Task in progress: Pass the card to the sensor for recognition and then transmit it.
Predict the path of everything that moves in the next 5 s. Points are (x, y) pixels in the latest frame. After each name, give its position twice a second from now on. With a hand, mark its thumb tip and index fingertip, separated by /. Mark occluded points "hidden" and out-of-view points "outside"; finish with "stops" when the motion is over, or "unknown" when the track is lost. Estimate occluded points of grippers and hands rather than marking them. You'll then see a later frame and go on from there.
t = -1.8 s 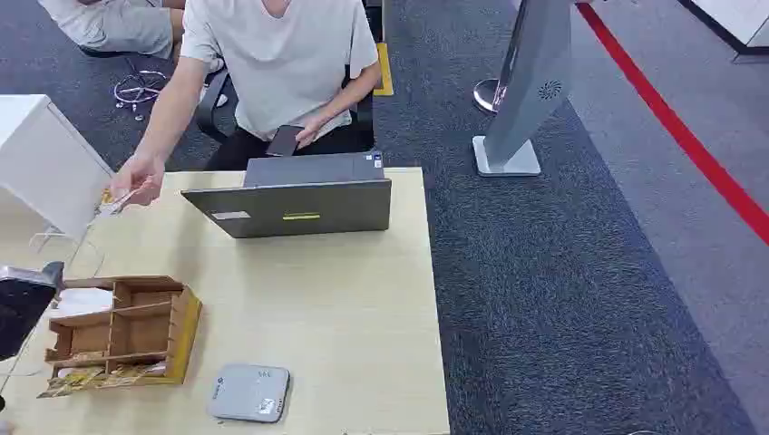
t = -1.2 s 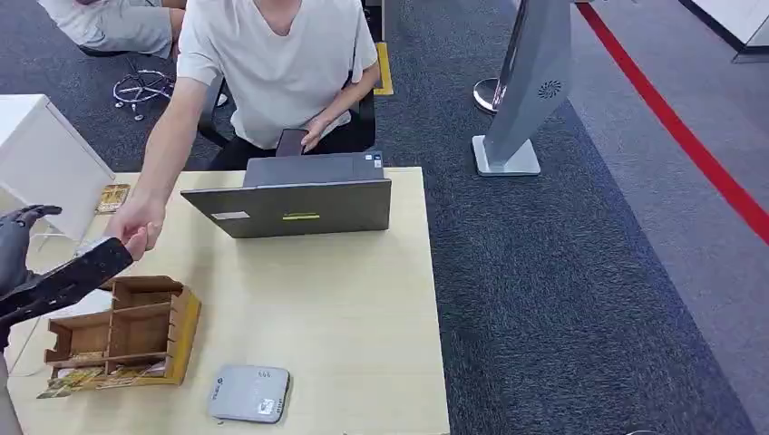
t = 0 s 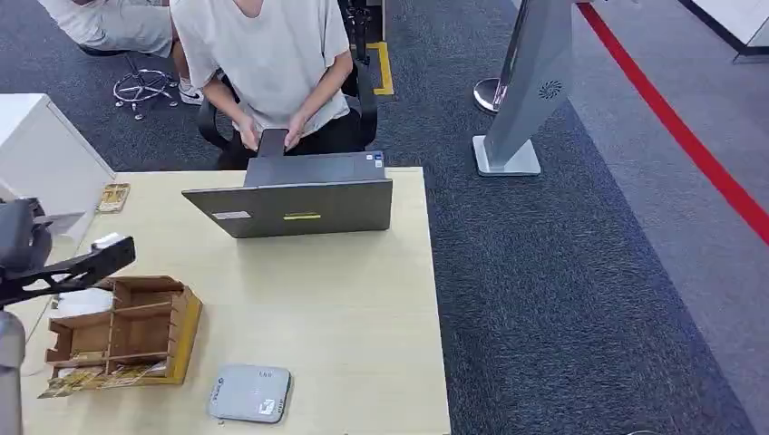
white card: (59, 224) (183, 289) (242, 334) (249, 365) (251, 379) (253, 380) (244, 328) (200, 245) (144, 165) (148, 166) (176, 187)
black smartphone: (272, 145) (264, 145) (261, 144) (260, 145) (258, 146) (252, 148) stops
robot hand: (46, 231)/(43, 216) (173, 296)/(173, 284) (230, 341)/(230, 328) (237, 372)/(239, 356) (240, 385)/(243, 369) (242, 386)/(246, 371) (234, 336)/(235, 322) (189, 256)/(186, 243) (129, 179)/(121, 165) (144, 207)/(113, 117) (167, 272)/(148, 185)
human hand on the left: (258, 136)/(256, 150) (257, 136)/(250, 150) (256, 137)/(248, 151) (257, 136)/(247, 151) (256, 138)/(245, 151) (248, 143)/(239, 154) (240, 146)/(232, 157) (238, 147)/(230, 157) (237, 147)/(229, 157) (237, 145)/(231, 157) (241, 142)/(234, 156)
human hand on the right: (286, 139)/(287, 150) (308, 149)/(314, 156) (317, 153)/(324, 160) (329, 155)/(335, 164) (336, 156)/(341, 165) (291, 129)/(299, 141) (220, 139)/(231, 147) (187, 160)/(185, 156) (162, 161)/(139, 145) (156, 157)/(148, 163) (181, 157)/(181, 166)

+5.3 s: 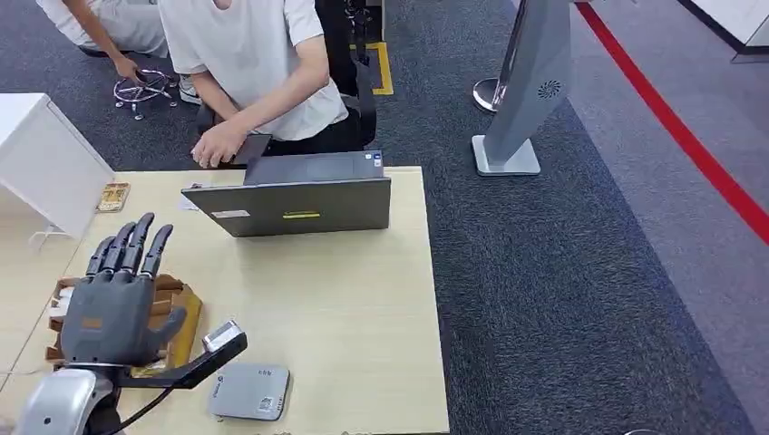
robot hand: (180, 311)/(168, 226) (163, 394)/(150, 310) (121, 433)/(110, 355) (66, 433)/(45, 371) (108, 424)/(62, 353) (141, 396)/(102, 327) (143, 392)/(106, 323) (137, 394)/(98, 326) (130, 397)/(91, 330) (124, 400)/(83, 334) (131, 392)/(91, 326)
human hand on the right: (196, 157)/(201, 167) (217, 149)/(219, 161) (267, 126)/(272, 136) (334, 154)/(340, 162) (341, 153)/(346, 162) (338, 154)/(344, 162) (331, 152)/(337, 160) stops

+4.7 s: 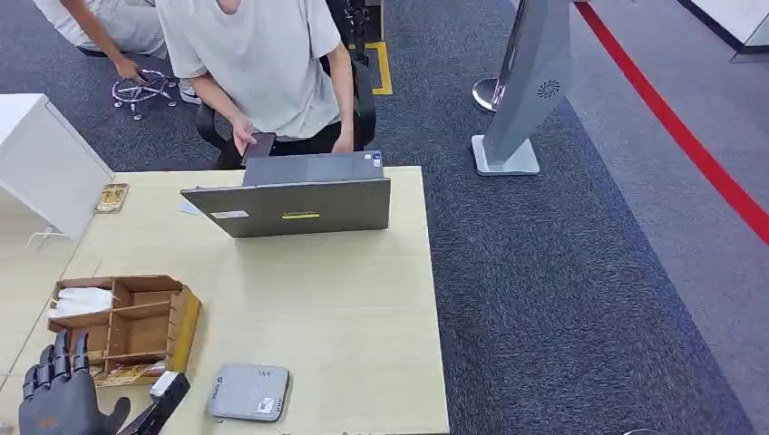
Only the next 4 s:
yellow printed card: (125, 376) (125, 376) hidden hidden hidden (87, 263) (55, 173) (52, 148) hidden
cardboard organizer box: (123, 332) (123, 332) (114, 338) (107, 343) (105, 342) (106, 338) stops
black smartphone: (258, 149) (256, 149) (255, 148) (254, 148) (253, 149) (251, 149) (247, 151) stops
robot hand: (125, 399)/(84, 333) (135, 387)/(96, 321) (138, 373)/(123, 341) (139, 364)/(139, 353) (131, 342)/(130, 330) (97, 261)/(94, 248) (55, 172)/(52, 159) (64, 163)/(38, 117) (90, 179)/(35, 83)
human hand on the left: (256, 142)/(244, 155) (254, 142)/(242, 155) (253, 141)/(241, 154) (252, 141)/(240, 154) (251, 141)/(238, 154) (248, 142)/(236, 156) (244, 144)/(233, 157) (239, 145)/(230, 157) (238, 145)/(229, 157)
human hand on the right: (333, 153)/(339, 161) (324, 149)/(333, 156) (328, 151)/(335, 158) (328, 151)/(335, 159) (309, 135)/(315, 143) (232, 133)/(225, 124) (112, 166)/(96, 138) (74, 203)/(58, 202) (99, 263)/(73, 282)

